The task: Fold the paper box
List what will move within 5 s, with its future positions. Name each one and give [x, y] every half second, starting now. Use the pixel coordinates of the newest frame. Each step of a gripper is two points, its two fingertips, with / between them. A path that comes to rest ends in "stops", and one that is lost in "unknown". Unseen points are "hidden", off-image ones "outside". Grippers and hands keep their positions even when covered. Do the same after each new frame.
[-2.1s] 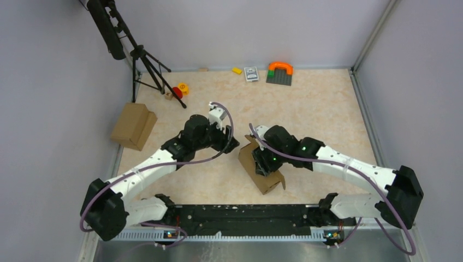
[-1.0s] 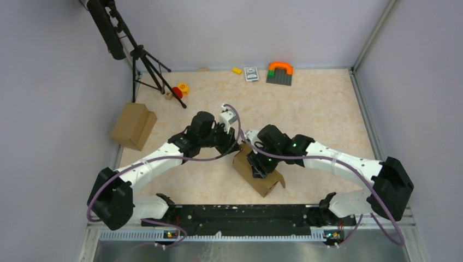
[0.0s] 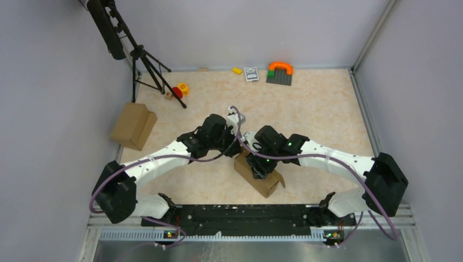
robot's right gripper: [255, 176]/[260, 169] [255, 175]/[261, 168] [254, 173]/[261, 164] [254, 172]/[261, 164] [254, 171]/[265, 160] [258, 169]/[272, 156] [269, 167]/[285, 160] [279, 170]/[292, 167] [286, 169]/[291, 168] stops

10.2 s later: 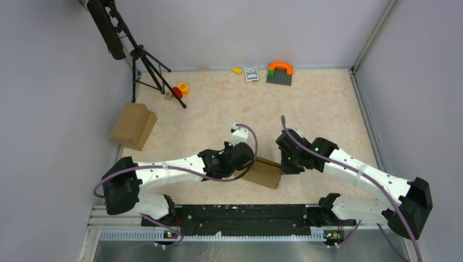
brown cardboard box: [259, 171] [259, 170] [259, 169] [260, 170] [260, 171] [259, 167] [258, 163] [257, 158] [256, 155] stops
robot's left gripper: [238, 157]/[238, 157] [236, 158]/[236, 158] [235, 158]/[235, 158] [236, 158]/[236, 158] [236, 159]/[236, 159] [236, 158]/[236, 158] [236, 158]/[236, 158] [234, 150]/[234, 150] [234, 143]/[234, 143] stops
robot's right gripper: [283, 171]/[283, 171] [280, 168]/[280, 168] [280, 167]/[280, 167] [281, 170]/[281, 170] [282, 171]/[282, 171] [281, 172]/[281, 172] [281, 171]/[281, 171] [280, 157]/[280, 157] [279, 150]/[279, 150] [279, 151]/[282, 151] [276, 149]/[285, 149]

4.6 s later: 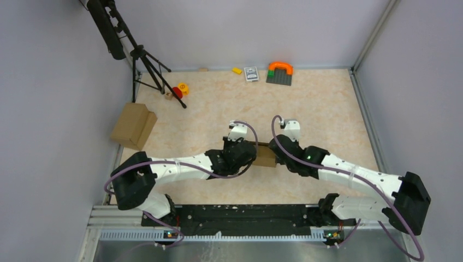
robot's left gripper: [234, 144]/[234, 144] [234, 144]/[234, 144] [234, 144]/[234, 144] [233, 145]/[235, 145] [228, 151]/[237, 153] [232, 145]/[232, 145] [240, 148]/[240, 148] [242, 148]/[242, 148] [242, 148]/[242, 148] [236, 149]/[237, 149] [234, 149]/[238, 149]
robot's right gripper: [279, 152]/[284, 152] [276, 142]/[285, 142] [274, 144]/[276, 144] [273, 150]/[274, 150] [276, 151]/[277, 151] [277, 151]/[277, 151] [277, 151]/[277, 151] [279, 145]/[280, 145] [284, 149]/[285, 149] [284, 145]/[286, 145] [280, 144]/[285, 145]

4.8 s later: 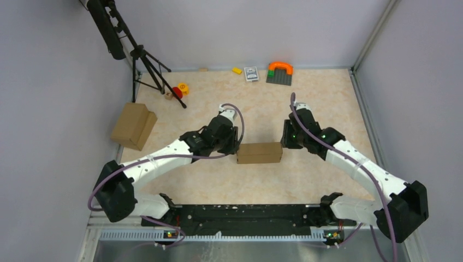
brown cardboard box: [260, 153] [261, 158] [262, 162] [262, 165] [262, 165] [262, 165] [261, 166] [260, 169] [256, 162] [239, 131] [233, 121]
robot's left gripper: [232, 147]/[238, 148] [237, 152]/[239, 152] [237, 175]/[241, 176] [239, 171]/[241, 171] [240, 170]/[242, 171] [239, 170]/[243, 171] [226, 172]/[235, 173] [220, 174]/[231, 174] [216, 170]/[228, 170] [200, 164]/[215, 162] [193, 148]/[214, 147]
robot's right gripper: [282, 141]/[287, 141] [280, 151]/[284, 151] [284, 172]/[288, 173] [282, 164]/[287, 165] [282, 165]/[285, 165] [281, 164]/[285, 165] [282, 163]/[288, 164] [277, 163]/[292, 166] [258, 180]/[270, 185] [234, 129]/[244, 133] [273, 126]/[292, 126]

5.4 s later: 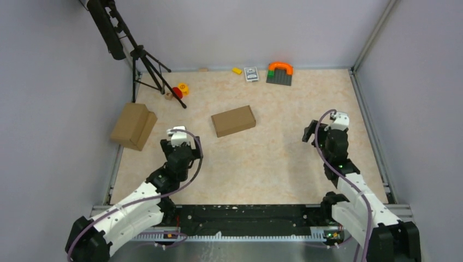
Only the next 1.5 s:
robot's left gripper: [175, 144]/[196, 142] [159, 139]/[178, 135] [164, 126]/[183, 124] [159, 126]/[178, 124]
robot's right gripper: [307, 128]/[326, 132] [314, 131]/[333, 135] [315, 121]/[336, 126] [314, 123]/[335, 127]

